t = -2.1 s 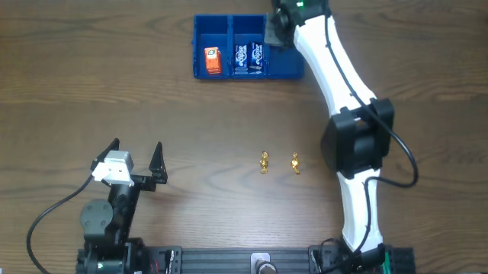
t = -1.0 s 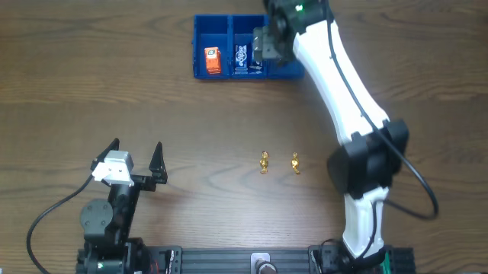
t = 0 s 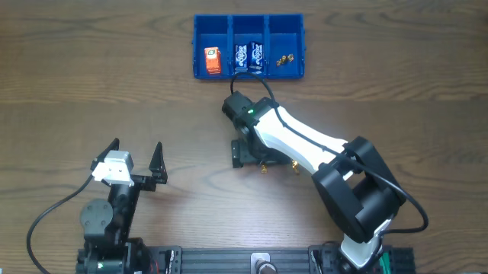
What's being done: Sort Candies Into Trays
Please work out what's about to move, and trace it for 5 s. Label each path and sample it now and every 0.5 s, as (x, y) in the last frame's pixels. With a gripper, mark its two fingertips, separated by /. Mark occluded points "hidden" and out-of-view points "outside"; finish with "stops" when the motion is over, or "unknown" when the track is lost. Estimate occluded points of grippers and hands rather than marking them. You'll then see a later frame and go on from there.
gold-wrapped candy: (264, 162) (264, 162) (264, 162) hidden hidden hidden hidden hidden (291, 70) hidden (287, 68)
robot's right gripper: (245, 163)/(277, 160) (254, 163)/(282, 163) (255, 162)/(274, 162) (259, 163)/(270, 163) (263, 163)/(267, 163) (265, 107)/(270, 107) (279, 34)/(284, 34) (284, 39)/(291, 40) (277, 46)/(302, 46) (279, 88)/(310, 86) (285, 161)/(312, 160)

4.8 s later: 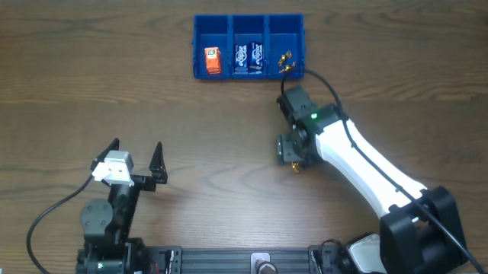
gold-wrapped candy: (295, 163) (295, 163) (295, 163) hidden hidden hidden hidden hidden (276, 68) stops
robot's right gripper: (286, 155)/(314, 153) (282, 162)/(309, 162) (287, 163)/(303, 163) (292, 163)/(297, 163) (289, 116)/(296, 116) (292, 25)/(298, 25) (287, 33)/(294, 33) (278, 33)/(307, 33) (337, 37)/(391, 41) (364, 140)/(410, 147) (344, 135)/(386, 137)

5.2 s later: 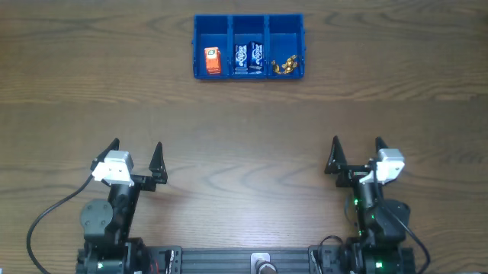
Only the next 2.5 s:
robot's right gripper: (337, 137)/(376, 137) (326, 142)/(367, 135) (338, 139)/(379, 137) stops

